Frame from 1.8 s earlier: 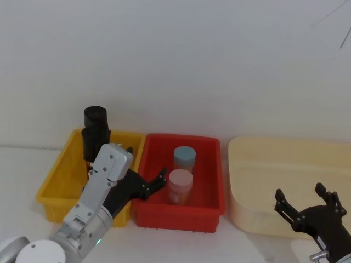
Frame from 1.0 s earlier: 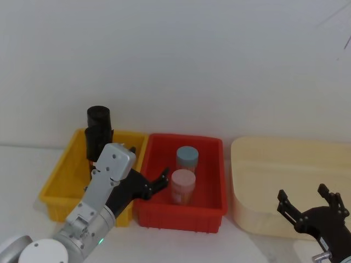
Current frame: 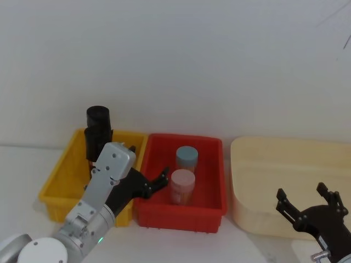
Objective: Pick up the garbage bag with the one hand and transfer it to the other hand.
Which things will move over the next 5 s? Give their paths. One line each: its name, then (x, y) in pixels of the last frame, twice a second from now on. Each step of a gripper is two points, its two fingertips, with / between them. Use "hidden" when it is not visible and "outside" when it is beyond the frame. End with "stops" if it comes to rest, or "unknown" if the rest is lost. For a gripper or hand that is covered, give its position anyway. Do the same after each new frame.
left gripper: (133, 147)/(167, 168) (107, 129)/(141, 153) (80, 112)/(115, 137) (54, 94)/(89, 121) (67, 108)/(102, 129) (80, 122)/(115, 137) (81, 127)/(115, 142) (74, 126)/(107, 145) (70, 124)/(103, 145) stops
right gripper: (280, 191)/(320, 185) (251, 173)/(291, 165) (222, 155)/(261, 146) (194, 137)/(231, 126) (181, 146)/(218, 134) (168, 154)/(204, 142) (163, 159)/(198, 146) (163, 162)/(196, 149) (164, 168)/(197, 153) (166, 174)/(197, 158) (167, 179)/(197, 165)

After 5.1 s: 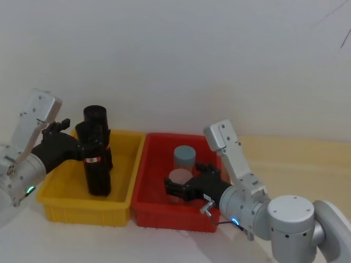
black garbage bag roll: (94, 159) (94, 159) (93, 157) (94, 157) (95, 156) (95, 156) (95, 156) (95, 156) (97, 156) (102, 157) (109, 157)
toothpick jar with pink lid: (180, 187) (180, 187) (181, 187) (181, 186) (182, 186) (182, 186) (182, 186) (182, 186) (185, 184) (193, 172) (204, 155)
left gripper: (68, 122)/(101, 144) (68, 122)/(101, 144) (74, 124)/(96, 140) (77, 125)/(92, 138) (79, 126)/(91, 137) (80, 126)/(90, 136) (80, 127)/(89, 136) (80, 127)/(89, 136) (89, 116)/(97, 124) (95, 107)/(103, 114) (99, 99)/(107, 106)
right gripper: (167, 180)/(197, 166) (167, 184)/(197, 170) (169, 182)/(194, 172) (170, 182)/(193, 172) (171, 182)/(192, 173) (171, 182)/(192, 173) (171, 182)/(192, 173) (171, 182)/(192, 173) (175, 179)/(197, 169) (183, 167)/(206, 156) (193, 149)/(217, 138)

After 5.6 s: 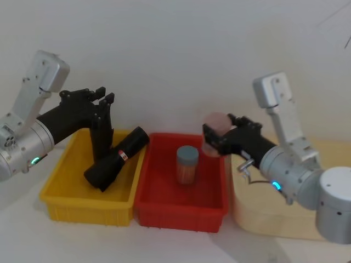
toothpick jar with pink lid: (216, 135) (274, 122) (316, 159) (338, 186) stops
left gripper: (104, 90)/(112, 96) (103, 90)/(111, 96) (102, 90)/(110, 96) (100, 90)/(109, 96) (99, 89)/(111, 97) (94, 87)/(117, 102) (89, 94)/(121, 114) (84, 104)/(115, 121) (79, 100)/(111, 113) (75, 96)/(107, 106) (75, 96)/(106, 106)
right gripper: (206, 128)/(230, 117) (262, 116)/(290, 106) (296, 125)/(330, 114) (317, 136)/(350, 123) (322, 138)/(350, 126) stops

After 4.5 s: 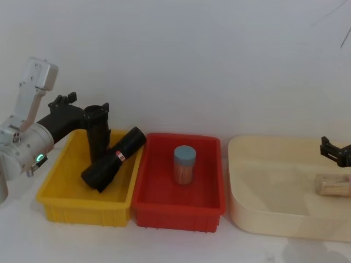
black garbage bag roll: (99, 139) (99, 139) (99, 139) (99, 139) (99, 139) (99, 139) (99, 139) (98, 139) (99, 129) (102, 107) (106, 84)
left gripper: (75, 96)/(107, 106) (75, 96)/(106, 106) (80, 97)/(109, 107) (83, 100)/(111, 110) (87, 102)/(114, 114) (88, 106)/(114, 118) (86, 110)/(110, 123) (86, 113)/(106, 125) (88, 105)/(106, 118) (90, 81)/(111, 96) (92, 58)/(115, 74)

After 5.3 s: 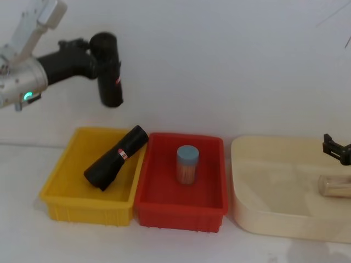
black garbage bag roll: (116, 157) (116, 156) (112, 154) (110, 153) stops
black garbage bag roll: (108, 70) (145, 33) (190, 30) (229, 27) (237, 29) (241, 30) stops
left gripper: (93, 43)/(118, 60) (131, 4)/(155, 22) (178, 2)/(200, 17) (219, 0)/(239, 13) (228, 0)/(248, 14) (232, 0)/(252, 15) stops
right gripper: (327, 136)/(350, 124) (318, 127)/(350, 114) (315, 122)/(350, 110) (314, 119)/(350, 107) (321, 122)/(350, 111) (325, 128)/(350, 116) (322, 132)/(350, 119) (312, 114)/(350, 101) (271, 94)/(313, 77) (243, 74)/(282, 54) (231, 66)/(268, 47)

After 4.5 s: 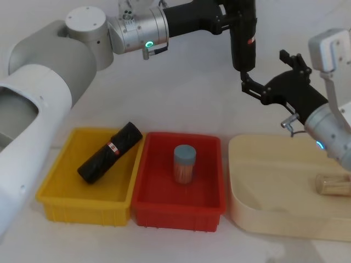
black garbage bag roll: (242, 31) (242, 31) (242, 31) (242, 31) (244, 30) (245, 29) (246, 29) (251, 28) (267, 36) (289, 82) (311, 127)
right gripper: (243, 74)/(282, 54) (231, 66)/(268, 47) (230, 59)/(267, 41) (228, 53)/(265, 36) (231, 48)/(261, 35) (234, 46)/(258, 36) (236, 44)/(258, 37) (242, 44)/(263, 37) (257, 46)/(279, 39) (275, 64)/(300, 56) (294, 82)/(322, 72)

